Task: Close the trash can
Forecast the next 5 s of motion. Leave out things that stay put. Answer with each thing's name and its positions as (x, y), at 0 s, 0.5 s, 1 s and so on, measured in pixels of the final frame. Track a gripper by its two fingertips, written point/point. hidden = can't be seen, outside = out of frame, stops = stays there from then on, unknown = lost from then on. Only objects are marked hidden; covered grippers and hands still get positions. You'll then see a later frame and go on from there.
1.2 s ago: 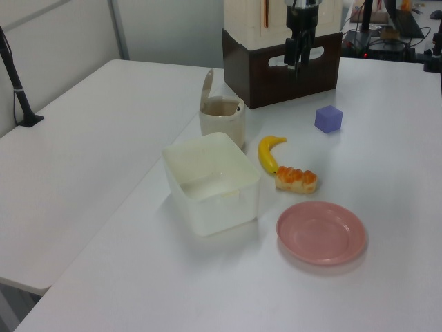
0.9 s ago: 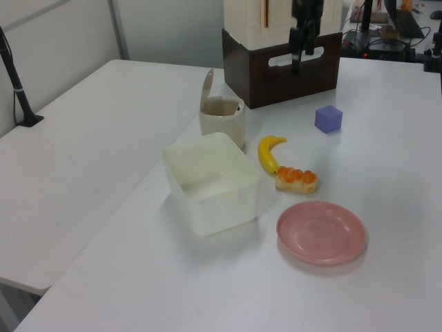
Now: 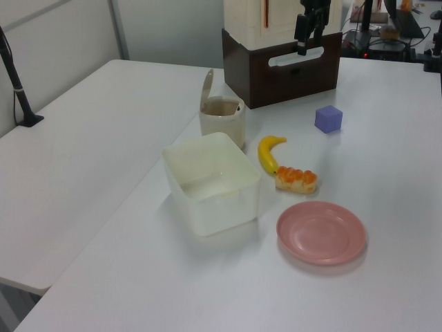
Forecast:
gripper: (316, 45)/(302, 55) (314, 47)/(303, 54) (286, 50)/(286, 50) (237, 49)/(236, 49) (215, 56)/(215, 56) (209, 65)/(209, 65) (209, 70)/(209, 70) (207, 68)/(207, 68) (204, 57)/(204, 57) (201, 69)/(201, 69) (205, 76)/(205, 77)

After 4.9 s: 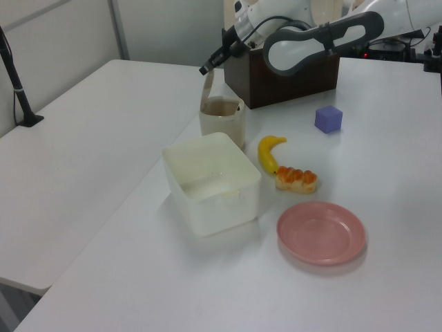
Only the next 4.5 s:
cream trash can lid: (207, 89) (213, 94) (221, 106) stops
gripper: (202, 72)/(202, 72) (212, 88)/(212, 88) (218, 106)/(218, 106) (219, 107)/(218, 107) (219, 103)/(219, 103) (257, 91)/(255, 92) (303, 66)/(295, 78) (307, 63)/(298, 77) (308, 60)/(299, 73) (324, 53)/(314, 66)

